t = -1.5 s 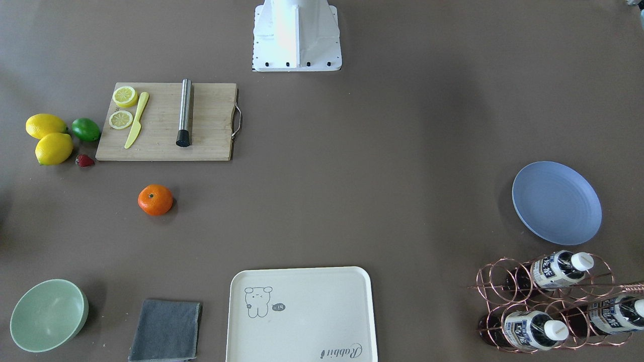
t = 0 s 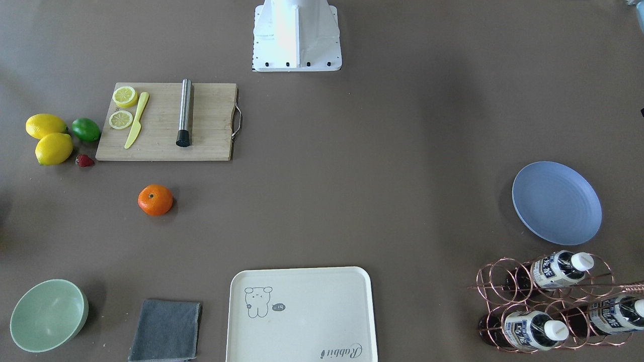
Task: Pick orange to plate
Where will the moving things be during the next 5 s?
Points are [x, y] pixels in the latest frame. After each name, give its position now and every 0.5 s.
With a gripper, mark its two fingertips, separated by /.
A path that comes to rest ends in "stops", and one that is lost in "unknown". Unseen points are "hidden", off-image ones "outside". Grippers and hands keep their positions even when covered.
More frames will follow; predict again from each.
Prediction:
robot's left gripper: outside outside outside outside/[643, 107] outside/[643, 111] outside/[628, 155] [639, 189]/[606, 182] [622, 196]/[597, 191] [620, 200]/[597, 195] [617, 202]/[596, 198] [609, 203]/[600, 202]

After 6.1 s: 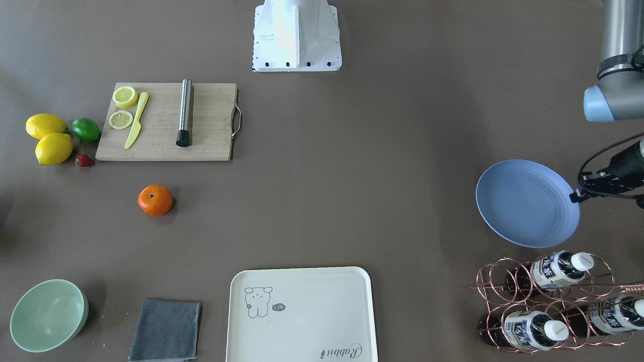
blue plate: [527, 203] [400, 178] [359, 167] [327, 158] [301, 151] stops
orange: [155, 200] [155, 200] [155, 200] [155, 200] [160, 199] [182, 196] [204, 192] [237, 181] [279, 163] [305, 151] [302, 153]
robot's left gripper: [554, 195]/[552, 195] [447, 177]/[445, 177] [375, 164]/[374, 164] [349, 154]/[348, 153] [347, 152]/[346, 151] [350, 152]/[341, 150] [368, 158]/[343, 155] [432, 182]/[405, 177] [468, 196]/[440, 192] [475, 199]/[446, 194] [476, 199]/[446, 194]
robot's right gripper: outside [56, 162]/[16, 176] [126, 176]/[87, 187] [161, 193]/[123, 203] [170, 195]/[134, 204] [169, 198]/[138, 205] [197, 197]/[167, 203] [272, 172]/[244, 176] [316, 149]/[288, 152] [321, 151]/[293, 154] [317, 153]/[288, 155]

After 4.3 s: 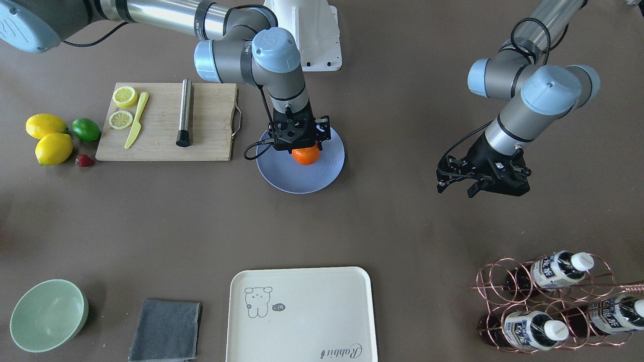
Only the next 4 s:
robot's left gripper: [474, 199]/[445, 194] [475, 199]/[446, 194] [484, 201]/[453, 196] [564, 193]/[528, 189] outside/[614, 170] outside outside outside outside
robot's right gripper: [322, 149]/[294, 152] [317, 153]/[290, 155] [315, 154]/[281, 157] [238, 174]/[199, 177] [67, 193]/[22, 203] outside outside outside outside

